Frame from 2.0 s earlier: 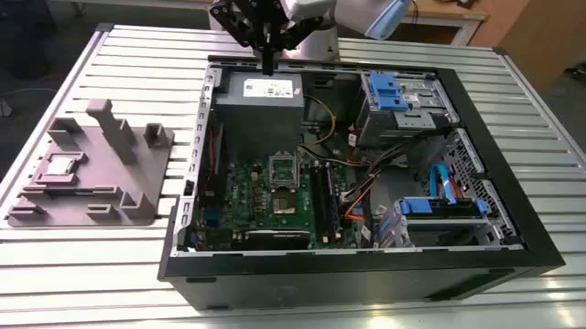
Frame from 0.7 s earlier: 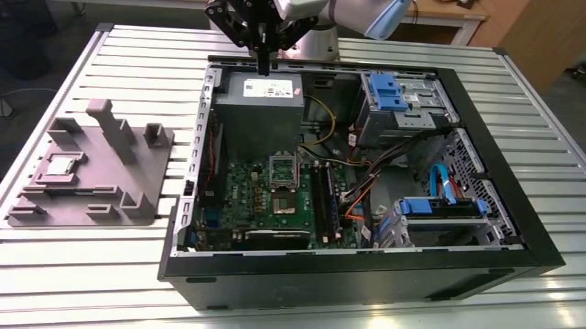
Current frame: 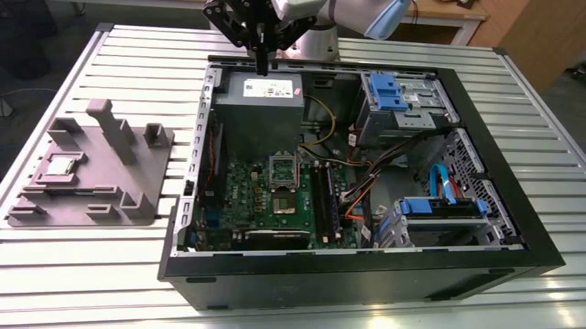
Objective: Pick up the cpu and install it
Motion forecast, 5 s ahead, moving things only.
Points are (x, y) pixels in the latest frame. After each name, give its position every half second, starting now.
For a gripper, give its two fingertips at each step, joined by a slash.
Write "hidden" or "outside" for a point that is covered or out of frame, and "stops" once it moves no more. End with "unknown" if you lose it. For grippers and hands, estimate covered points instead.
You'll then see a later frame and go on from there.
gripper: (264, 76)/(264, 76) (254, 76)/(254, 76) (254, 76)/(253, 76) (252, 76)/(252, 76) (251, 76)/(251, 76) (249, 76)/(249, 76) stops

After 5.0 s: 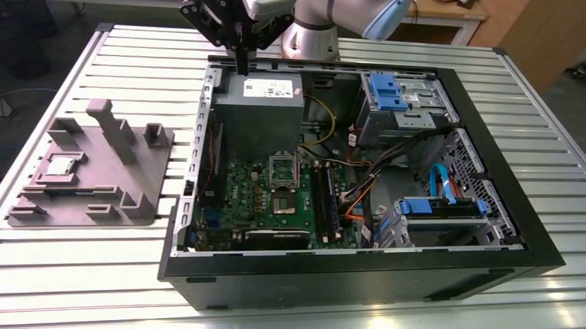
gripper: (245, 76)/(245, 76) (244, 76)/(244, 76) (242, 76)/(242, 76) (241, 76)/(241, 76) (240, 76)/(239, 76) (238, 76)/(238, 76) (237, 76)/(236, 76) (235, 76)/(235, 76) stops

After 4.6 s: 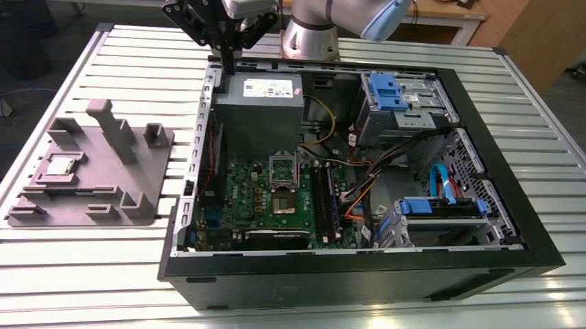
gripper: (232, 76)/(232, 76) (231, 76)/(231, 76) (230, 76)/(230, 76) (229, 76)/(229, 76) (228, 76)/(228, 76) (221, 79)/(221, 79) (220, 79)/(220, 79) stops

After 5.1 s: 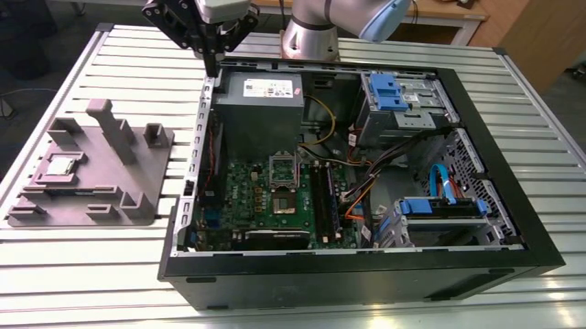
gripper: (216, 79)/(216, 79) (215, 79)/(215, 79) (211, 79)/(211, 79) (208, 79)/(208, 79) (206, 79)/(206, 79) (204, 79)/(204, 79) (203, 79)/(203, 79) stops

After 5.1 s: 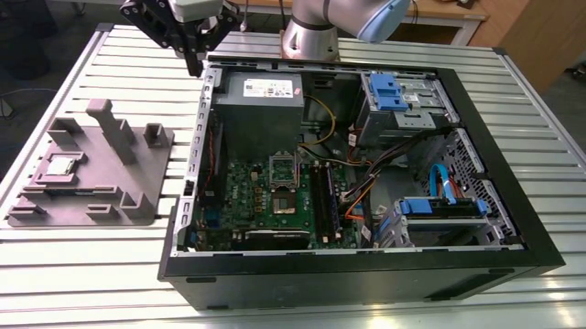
gripper: (199, 79)/(199, 79) (198, 79)/(198, 79) (197, 79)/(197, 79) (196, 79)/(196, 79) (196, 79)/(195, 79) (192, 79)/(192, 79) (189, 79)/(189, 79) (183, 79)/(182, 79) stops

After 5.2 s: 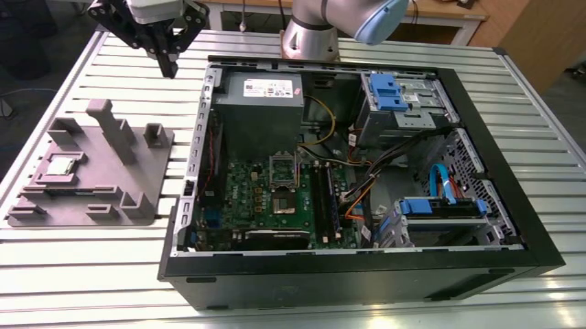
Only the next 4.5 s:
gripper: (173, 81)/(173, 81) (173, 81)/(173, 81) (170, 81)/(170, 81) (167, 81)/(167, 81) (165, 81)/(165, 81) (162, 82)/(162, 82) (160, 82)/(160, 82) stops

